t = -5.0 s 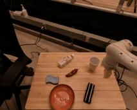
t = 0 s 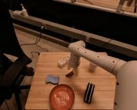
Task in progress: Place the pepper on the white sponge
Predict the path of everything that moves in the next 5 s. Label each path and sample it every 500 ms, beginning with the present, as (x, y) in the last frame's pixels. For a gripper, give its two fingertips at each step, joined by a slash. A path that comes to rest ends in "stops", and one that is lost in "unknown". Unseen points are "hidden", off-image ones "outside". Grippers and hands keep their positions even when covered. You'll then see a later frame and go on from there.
dark red chili pepper: (72, 73) (72, 73) (71, 72) (70, 72) (70, 71) (69, 70) (68, 70) (68, 69) (67, 68) (67, 68) (66, 67)
robot's right gripper: (76, 78)/(69, 70) (76, 78)/(69, 71) (75, 77)/(68, 69) (76, 77)/(70, 69) (75, 78)/(69, 70) (75, 76)/(71, 71) (74, 75)/(72, 73) (74, 72)/(72, 70) (73, 71)/(72, 69) (74, 68)/(72, 66) (70, 69)/(68, 67)

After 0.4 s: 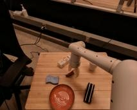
dark red chili pepper: (72, 73) (71, 72) (70, 72) (70, 71) (69, 70) (69, 70) (68, 69) (67, 68) (67, 68) (66, 67) (65, 68)
robot's right gripper: (76, 79)/(69, 71) (75, 77)/(68, 69) (76, 77)/(70, 69) (76, 78)/(70, 70) (76, 77)/(71, 71) (74, 75)/(72, 73) (74, 73)/(72, 71) (74, 71)/(72, 69) (74, 68)/(72, 66) (70, 69)/(69, 67) (70, 69)/(68, 67)

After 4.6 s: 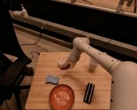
dark red chili pepper: (66, 67) (65, 68) (63, 68) (62, 69) (60, 70) (59, 70) (58, 71) (56, 72) (55, 72) (53, 73) (52, 74)
robot's right gripper: (70, 69)/(68, 67) (69, 69)/(68, 67) (66, 70)/(65, 68) (63, 71)/(62, 69) (62, 72)/(60, 70) (60, 72)/(59, 70) (60, 72)/(59, 70) (60, 72)/(58, 70) (58, 73)/(57, 71) (57, 79)/(53, 74) (57, 76)/(53, 72)

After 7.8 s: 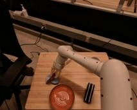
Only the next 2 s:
robot's right gripper: (54, 77)/(53, 76) (54, 76)/(54, 76) (56, 79)/(51, 75) (58, 82)/(49, 74) (58, 81)/(51, 74)

